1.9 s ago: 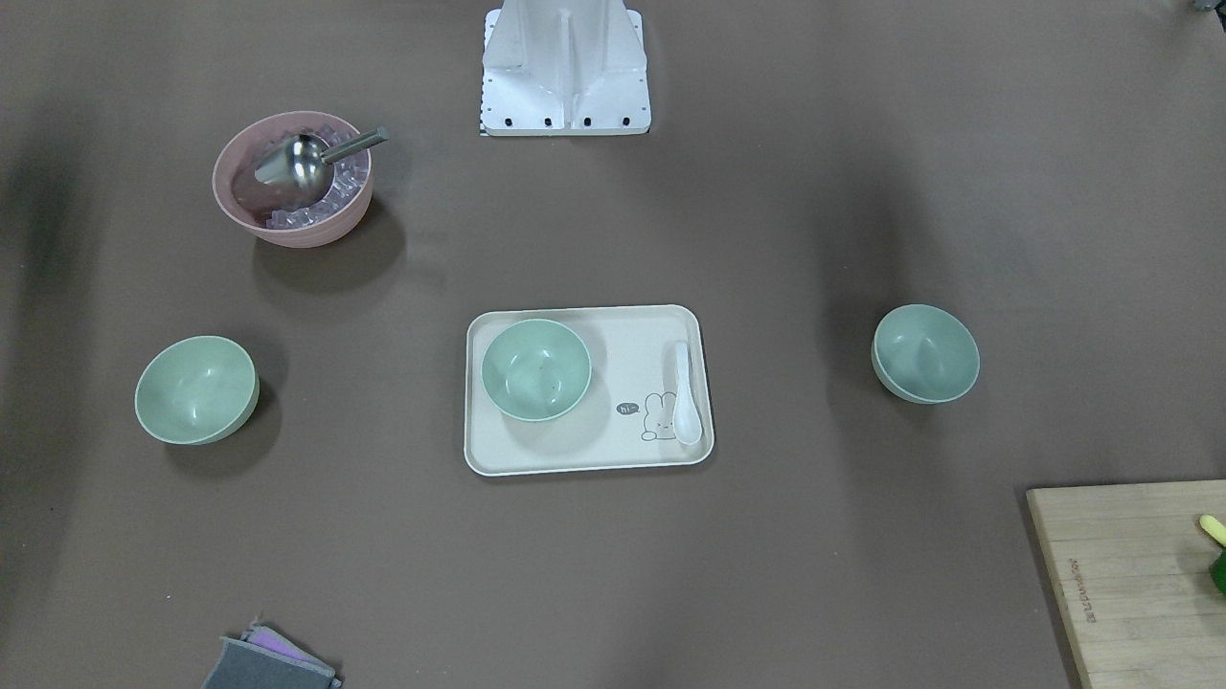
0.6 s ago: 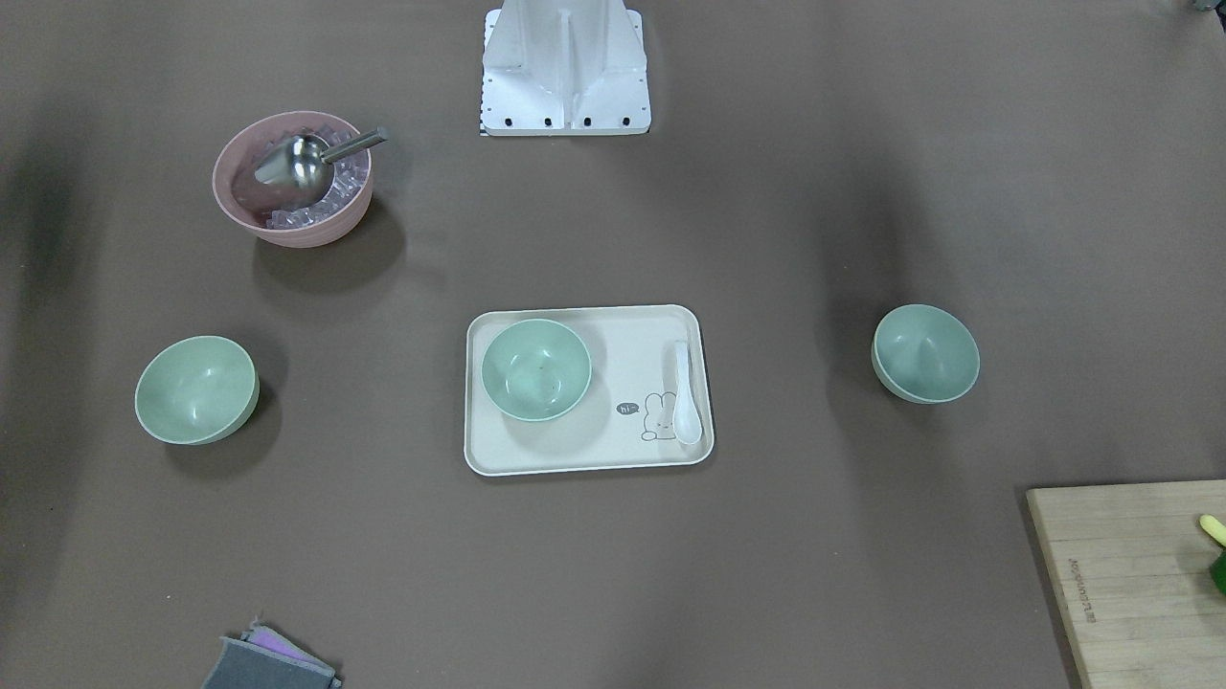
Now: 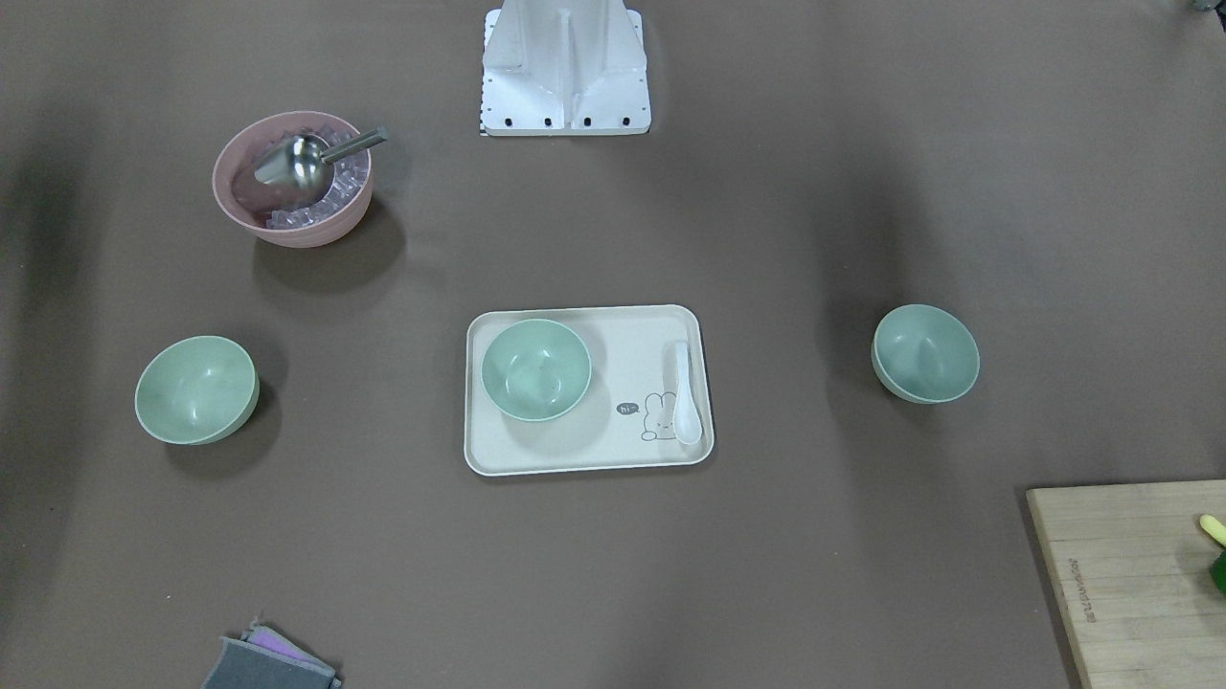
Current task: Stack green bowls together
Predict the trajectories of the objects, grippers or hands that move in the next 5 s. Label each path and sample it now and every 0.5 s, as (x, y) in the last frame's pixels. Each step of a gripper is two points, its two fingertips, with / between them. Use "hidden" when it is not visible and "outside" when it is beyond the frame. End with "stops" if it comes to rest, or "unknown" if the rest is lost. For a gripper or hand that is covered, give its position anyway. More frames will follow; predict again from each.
green bowl: (925, 354) (925, 354) (925, 354) (925, 354) (925, 354) (920, 350) (914, 357) (907, 368) (845, 375) (783, 383) (736, 388)
robot's left gripper: outside outside/(1219, 310) (1089, 375)/(1016, 361) (1019, 385)/(949, 376) (996, 382)/(931, 372) (962, 370)/(935, 366) (971, 355)/(966, 354) (939, 370)/(935, 370) (827, 381)/(823, 382) (782, 377)/(778, 378) (777, 377)/(773, 378)
robot's right gripper: outside outside outside outside outside outside outside (94, 360)/(5, 374) (164, 371)/(78, 385) (169, 385)/(90, 400) (169, 392)/(118, 403)

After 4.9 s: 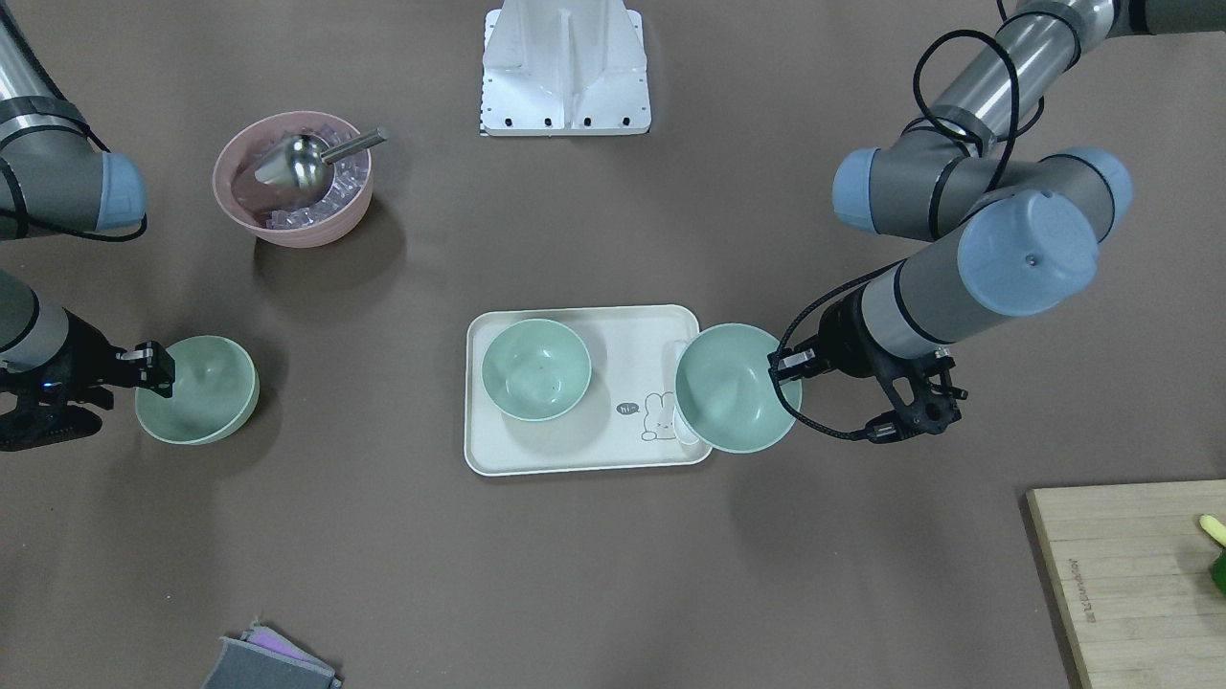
green bowl: (738, 389) (733, 386) (707, 382) (638, 376) (574, 369) (553, 366) (531, 362) (528, 359) (528, 358) (533, 367) (533, 367)
robot's left gripper: (777, 377)/(774, 378) (777, 377)/(773, 378) (760, 372)/(756, 373) (714, 364)/(710, 364) (615, 369)/(611, 370) (581, 370)/(577, 370) (574, 364)/(571, 364) (574, 360)/(570, 361) (571, 356)/(567, 356) (585, 352)/(554, 354) (604, 346)/(543, 350)
robot's right gripper: (172, 389)/(104, 404) (161, 397)/(144, 401) (152, 402)/(148, 403) (133, 403)/(130, 403) stops

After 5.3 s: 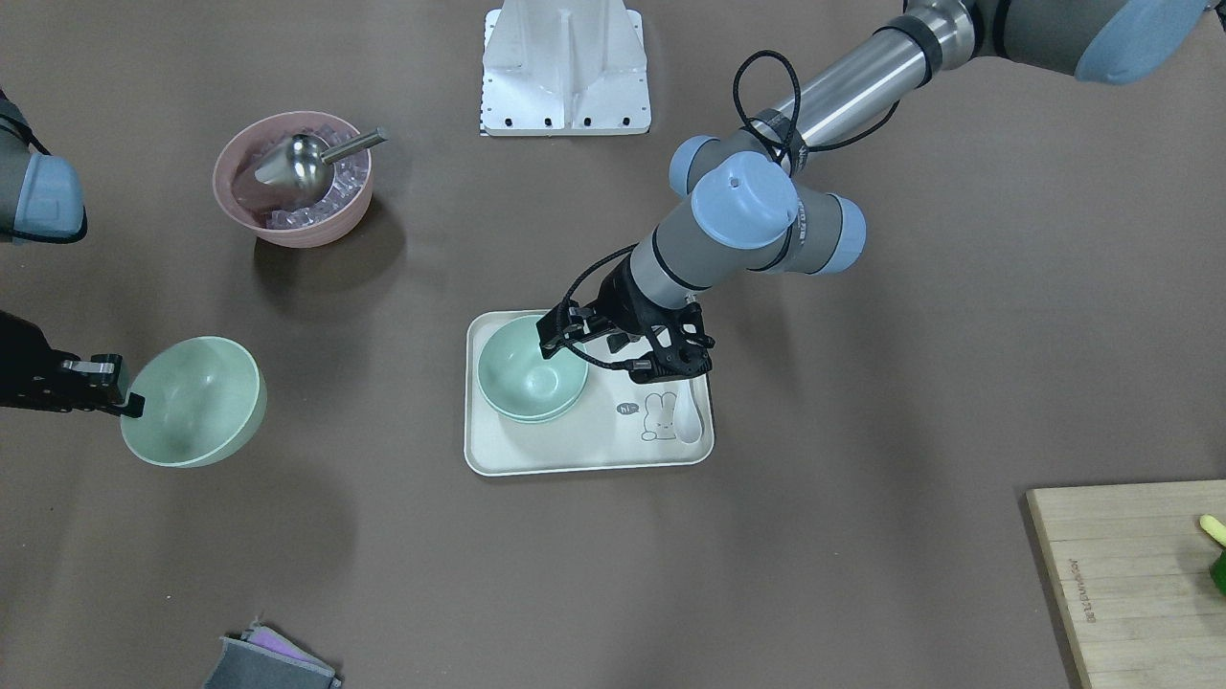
green bowl: (193, 402) (267, 386) (376, 370) (471, 356) (501, 350) (511, 347) (522, 345) (525, 351) (527, 357) stops
robot's left gripper: (607, 348)/(545, 353) (684, 363)/(620, 371) (863, 362)/(806, 370) (940, 360)/(888, 367) (941, 362)/(890, 370) (941, 364)/(890, 372) (940, 364)/(889, 373) (940, 365)/(889, 375) (942, 367)/(891, 377) (942, 368)/(891, 378) (1009, 387)/(955, 391)
robot's right gripper: (140, 408)/(136, 409) (206, 390)/(202, 391) (347, 361)/(344, 362) (419, 372)/(416, 373) (450, 363)/(447, 364) (467, 358)/(464, 359) (469, 357)/(466, 358) (470, 356)/(467, 357) (477, 353)/(458, 360) (493, 341)/(428, 366) (451, 348)/(381, 364)

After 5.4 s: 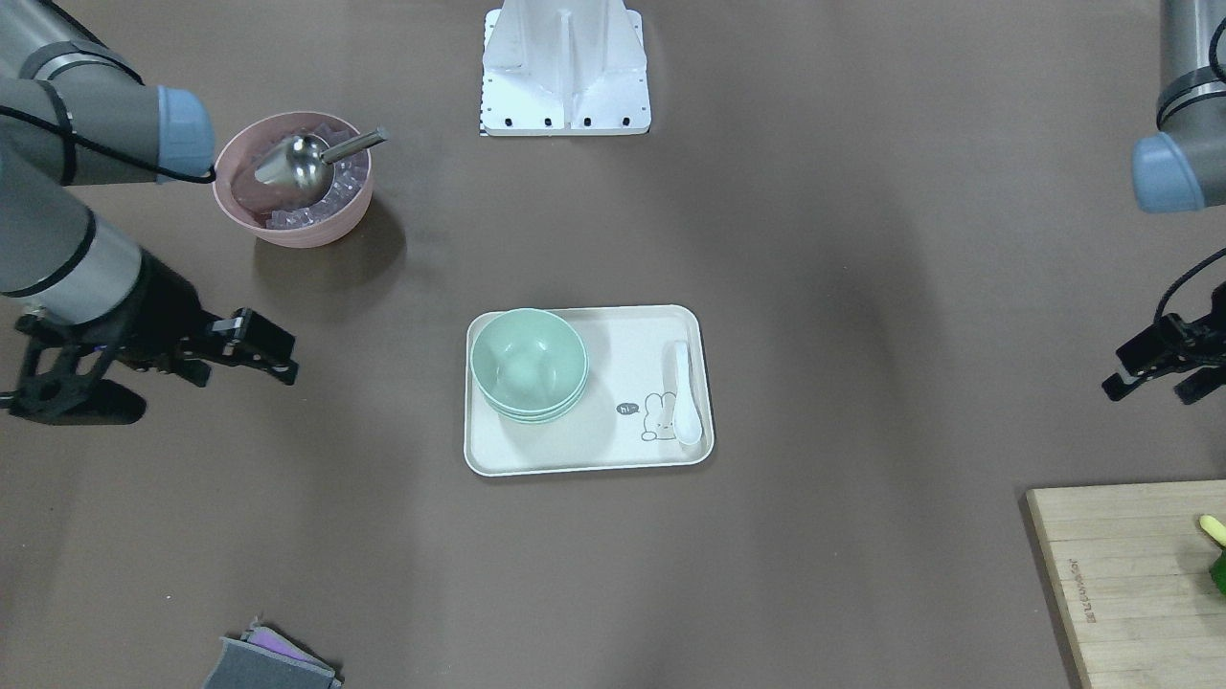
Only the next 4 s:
robot's left gripper: (1173, 398)/(1107, 394) outside/(1197, 363) outside/(1204, 338) outside outside stops
robot's right gripper: (294, 374)/(214, 378) (62, 392)/outside outside outside outside outside stops

